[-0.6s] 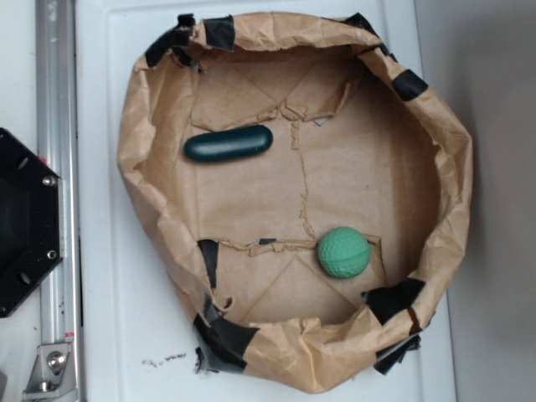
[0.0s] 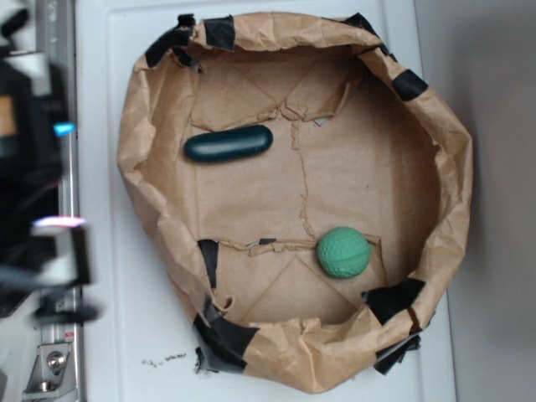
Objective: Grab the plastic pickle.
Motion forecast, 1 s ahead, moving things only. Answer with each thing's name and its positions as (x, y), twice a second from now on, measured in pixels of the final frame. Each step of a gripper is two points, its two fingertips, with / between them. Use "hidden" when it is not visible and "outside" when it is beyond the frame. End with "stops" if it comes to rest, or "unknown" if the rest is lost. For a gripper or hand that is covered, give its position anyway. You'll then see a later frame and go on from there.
dark green plastic pickle: (229, 144) hidden (237, 165)
black robot gripper: (40, 77)/(67, 250) (194, 77)/(210, 215) (246, 99)/(244, 215)

